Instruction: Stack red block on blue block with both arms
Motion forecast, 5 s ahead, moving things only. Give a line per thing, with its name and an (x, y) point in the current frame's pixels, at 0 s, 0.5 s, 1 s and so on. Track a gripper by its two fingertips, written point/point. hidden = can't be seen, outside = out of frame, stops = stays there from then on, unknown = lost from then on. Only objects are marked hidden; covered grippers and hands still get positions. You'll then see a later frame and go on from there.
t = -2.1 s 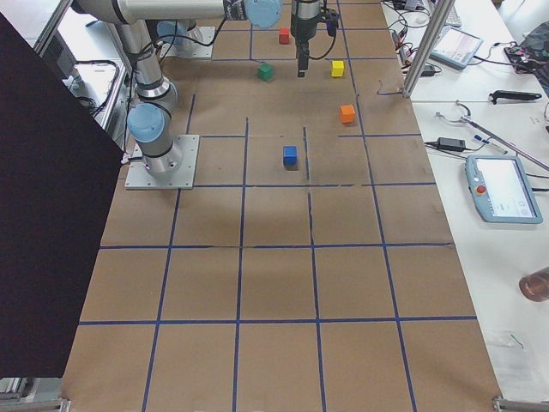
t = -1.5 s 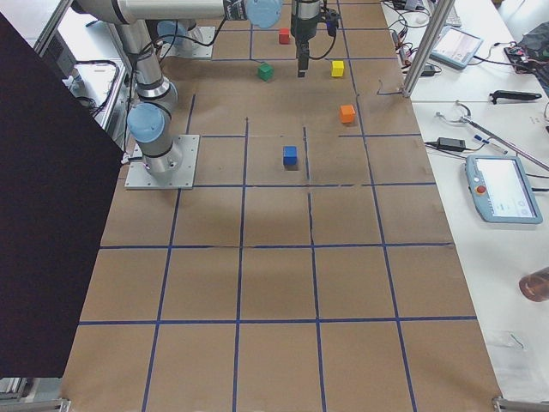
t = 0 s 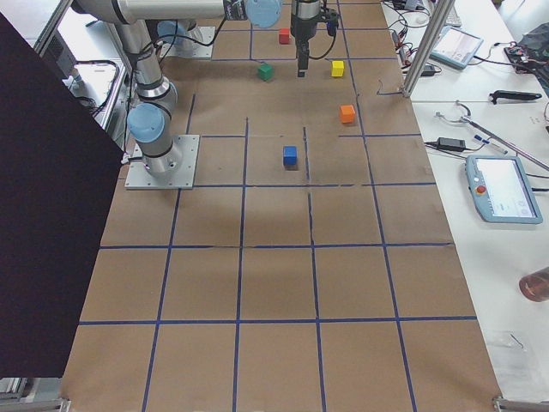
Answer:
robot's left gripper: outside outside outside outside/(284, 0) outside/(294, 9) (302, 5)/(300, 14) (300, 21)/(298, 30) (291, 28)/(291, 38) (288, 28)/(286, 38) (284, 31)/(283, 40) (282, 33)/(281, 39)

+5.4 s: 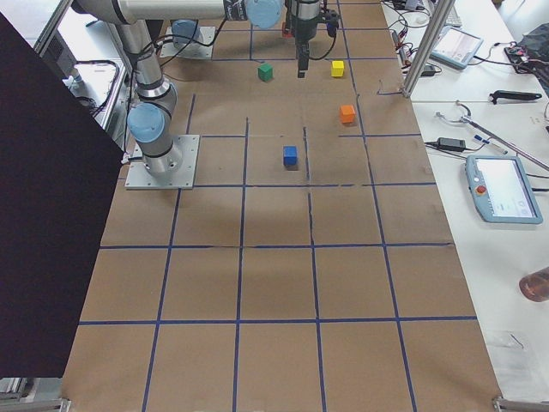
red block: (287, 30) hidden (307, 76) (306, 80) (304, 88) (302, 92) stops
robot's left gripper: (286, 28)/(285, 34) (294, 29)/(294, 36) (306, 58)/(305, 66) (306, 81)/(304, 88) (303, 88)/(301, 95) (301, 88)/(299, 95) (300, 87)/(298, 95) (302, 80)/(299, 92) (306, 44)/(305, 55) (293, 0)/(290, 12) outside

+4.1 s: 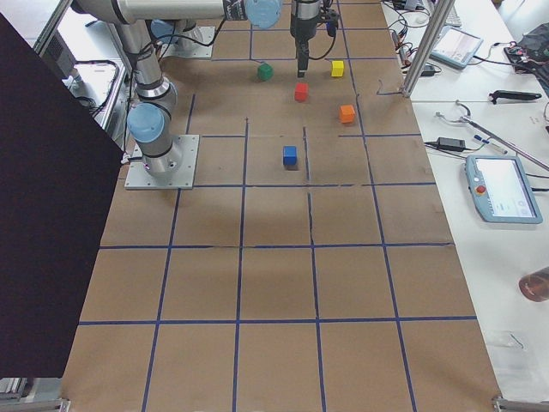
robot's left gripper: (305, 31)/(303, 42) outside/(286, 3) outside outside outside outside outside stops
robot's right gripper: (299, 59)/(301, 76) (302, 57)/(303, 75) (308, 57)/(308, 74) (317, 57)/(317, 73) (317, 67)/(316, 81) (309, 77)/(309, 90) (305, 84)/(304, 97) (303, 86)/(302, 99) (302, 90)/(301, 98) (304, 83)/(303, 91) (309, 74)/(308, 83)

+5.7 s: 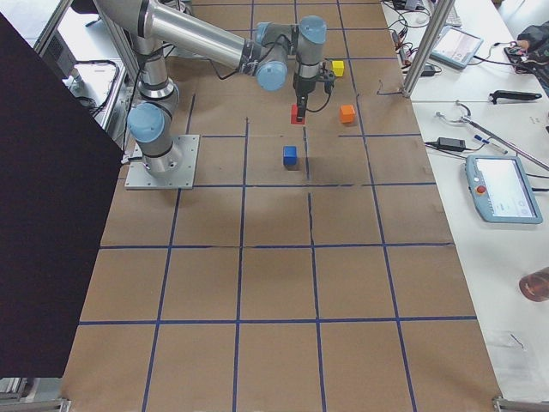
red block: (298, 114) (296, 126) (295, 137) (294, 143) (294, 145) stops
robot's right gripper: (298, 114)/(298, 124) (291, 128)/(291, 139) (296, 137)/(296, 148) (296, 140)/(295, 150) (296, 141)/(296, 152) (296, 142)/(296, 153) (294, 143)/(295, 153) stops

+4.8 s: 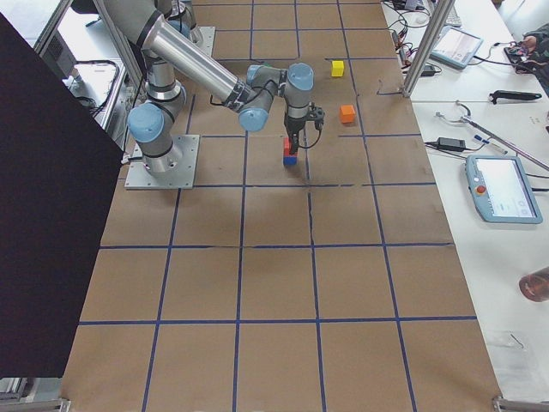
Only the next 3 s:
robot's right gripper: (291, 143)/(292, 154) (293, 137)/(293, 155) (291, 125)/(292, 142) (294, 95)/(295, 113) (294, 63)/(295, 80) (290, 58)/(292, 75) (290, 57)/(292, 73)

